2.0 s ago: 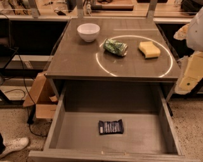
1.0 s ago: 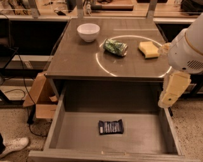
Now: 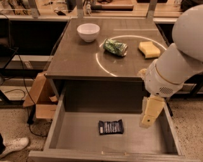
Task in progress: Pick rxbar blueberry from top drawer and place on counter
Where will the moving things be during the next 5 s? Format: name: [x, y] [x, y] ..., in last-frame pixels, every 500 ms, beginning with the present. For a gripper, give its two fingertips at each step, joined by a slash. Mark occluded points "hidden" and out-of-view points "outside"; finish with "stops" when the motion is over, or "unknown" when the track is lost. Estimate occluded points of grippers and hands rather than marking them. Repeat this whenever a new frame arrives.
robot gripper with yellow fingers: [144, 126]/[139, 75] [136, 128]/[131, 80] [128, 131]/[124, 85] [124, 132]/[122, 87] [115, 131]/[114, 90] [115, 134]/[112, 94] [112, 137]/[109, 99] [115, 139]/[113, 103] [118, 142]/[116, 106] [115, 145]/[113, 109] [110, 150]/[108, 113]

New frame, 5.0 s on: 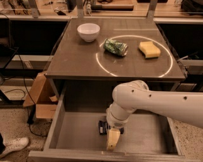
dark blue RXBAR snack bar: [111, 127] [111, 129] [112, 132] [112, 133] [111, 129] [107, 129] stops
robot gripper with yellow fingers: [110, 150]/[108, 113] [108, 143]/[106, 122] [107, 136]/[106, 127] [107, 132]/[107, 127] [108, 127]/[107, 122] [107, 118]/[106, 115] [107, 116]/[106, 112] [108, 123]/[105, 105] [109, 130]/[105, 99] [109, 137]/[105, 96] [107, 141]/[104, 101]

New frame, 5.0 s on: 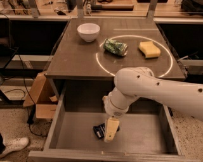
dark blue RXBAR snack bar: [106, 128] [106, 128] [106, 128] [106, 128] [106, 128] [107, 127] [108, 124] [108, 126] [108, 127] [109, 124] [109, 116]
robot gripper with yellow fingers: [107, 141]/[104, 101] [107, 140]/[104, 103] [108, 141]/[105, 105] [109, 143]/[106, 107] [110, 145]/[108, 109] [107, 139]/[106, 113] [106, 132]/[104, 117] [106, 133]/[104, 119] [107, 134]/[104, 120] [107, 131]/[104, 117] [107, 123]/[104, 109]

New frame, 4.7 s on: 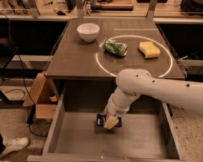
dark blue RXBAR snack bar: [109, 121] [109, 114] [108, 111] [111, 107] [113, 103] [112, 102] [111, 92] [109, 82] [103, 77] [94, 71] [90, 67]
robot gripper with yellow fingers: [107, 128]/[104, 114] [106, 121]/[104, 107] [106, 118]/[103, 105] [109, 115]/[106, 100] [110, 112]/[107, 95] [110, 111]/[107, 95] [108, 101]/[106, 85] [107, 90]/[104, 74] [100, 85]/[98, 70] [92, 78]/[89, 64] [88, 74]/[85, 61]

